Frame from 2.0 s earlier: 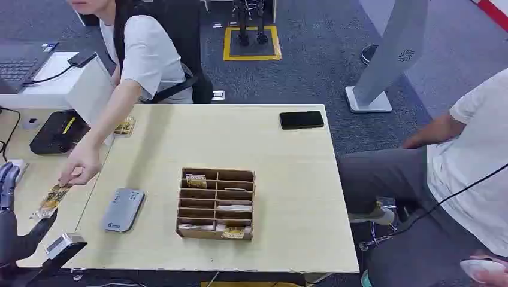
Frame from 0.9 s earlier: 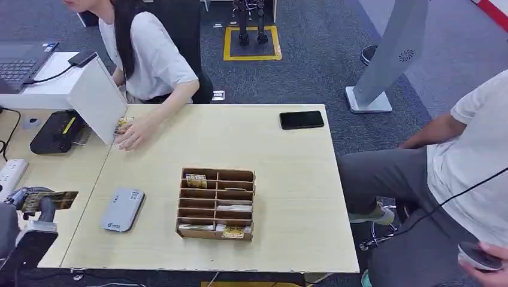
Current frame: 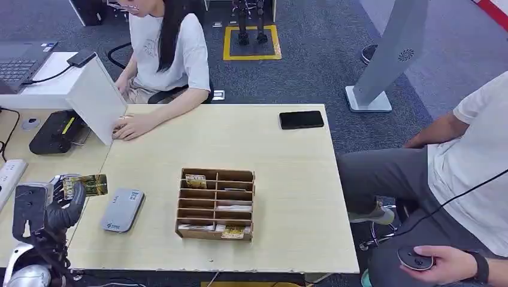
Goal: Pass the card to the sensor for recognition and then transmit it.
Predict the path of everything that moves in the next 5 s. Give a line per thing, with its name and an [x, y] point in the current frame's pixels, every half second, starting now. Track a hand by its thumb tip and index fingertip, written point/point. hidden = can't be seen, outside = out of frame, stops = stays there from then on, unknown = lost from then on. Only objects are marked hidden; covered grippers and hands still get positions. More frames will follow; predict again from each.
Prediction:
gold printed card: [85, 186] [88, 187] [93, 196] [95, 204] [97, 209] [98, 213] [100, 215] [102, 217] [105, 215] [102, 192] [72, 153]
robot hand: [79, 183]/[78, 176] [86, 186]/[80, 180] [90, 194]/[86, 189] [93, 202]/[88, 197] [96, 208]/[90, 203] [97, 211]/[92, 206] [99, 213]/[94, 207] [101, 216]/[97, 209] [103, 214]/[99, 207] [98, 191]/[90, 186] [67, 153]/[62, 145]
woman's right-side hand: [116, 124]/[113, 136] [113, 121]/[110, 133] [119, 121]/[116, 136] [118, 123]/[116, 136] [128, 117]/[130, 131] [139, 111]/[140, 126] [138, 118]/[139, 131] [134, 127]/[136, 137] [131, 134]/[134, 142] [133, 135]/[136, 142] [134, 143]/[140, 147]
woman's left-side hand: [125, 89]/[121, 94] [139, 98]/[133, 103] outside outside outside outside outside outside outside outside outside
man's hand with wristwatch: [415, 250]/[401, 267] [406, 258]/[395, 275] [401, 262]/[392, 281] [399, 268]/[395, 285] [398, 266]/[393, 285] [395, 263]/[388, 283] [397, 261]/[388, 279] [401, 260]/[389, 276] [408, 255]/[392, 269] [419, 232]/[399, 245] [392, 199]/[381, 213]

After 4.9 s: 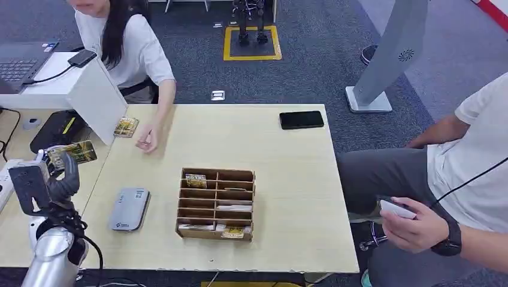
gold printed card: [72, 155] [72, 143] [71, 132] [92, 129] [146, 136] [149, 141] [140, 130] [131, 125] [127, 125] stops
robot hand: [67, 155]/[61, 147] [67, 142]/[64, 132] [67, 130]/[68, 116] [81, 132]/[64, 112] [122, 162]/[76, 117] [166, 218]/[145, 154] [181, 241]/[178, 191] [190, 254]/[197, 211] [190, 251]/[197, 208] [193, 249]/[199, 206] [197, 248]/[202, 203]
woman's right-side hand: [137, 143]/[143, 148] [113, 138]/[119, 141] [89, 132]/[95, 134] [105, 131]/[109, 133] [159, 133]/[156, 138] [161, 138]/[159, 143] [145, 133]/[147, 139] [128, 130]/[133, 137] [118, 130]/[120, 137] stops
man's hand with wristwatch: [392, 199]/[381, 212] [395, 200]/[382, 215] [397, 200]/[384, 217] [446, 191]/[432, 204] [481, 173]/[478, 187] [470, 169]/[468, 184] [449, 175]/[449, 189] [431, 179]/[433, 192] [422, 178]/[425, 192] [416, 177]/[419, 190] [408, 179]/[411, 192]

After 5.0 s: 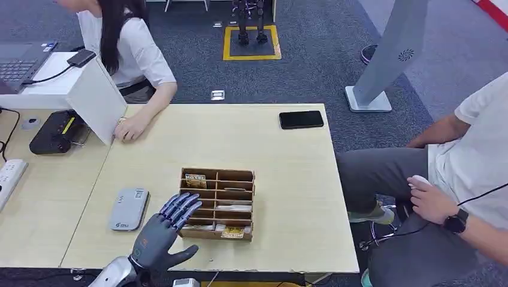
robot hand: [197, 248]/[202, 203] [198, 247]/[202, 201] [196, 241]/[198, 197] [192, 230]/[195, 213] [190, 225]/[194, 219] [185, 217]/[190, 211] [154, 172]/[165, 169] [160, 176]/[161, 146] [182, 216]/[188, 177] [200, 247]/[214, 207] [210, 256]/[228, 218]
woman's right-side hand: [118, 128]/[117, 137] [125, 113]/[117, 135] [125, 116]/[114, 133] [124, 117]/[114, 133] [121, 118]/[112, 133] [119, 119]/[111, 133] [118, 120]/[110, 133] [119, 117]/[117, 136] [139, 135]/[141, 148] [154, 152]/[162, 160] [157, 160]/[173, 166]
man's hand with wristwatch: [408, 179]/[411, 192] [404, 182]/[407, 194] [400, 185]/[404, 197] [401, 188]/[404, 199] [401, 191]/[405, 201] [442, 168]/[441, 180] [463, 158]/[460, 170] [462, 156]/[460, 170] [456, 158]/[454, 170] [446, 160]/[444, 170] [432, 161]/[430, 170]

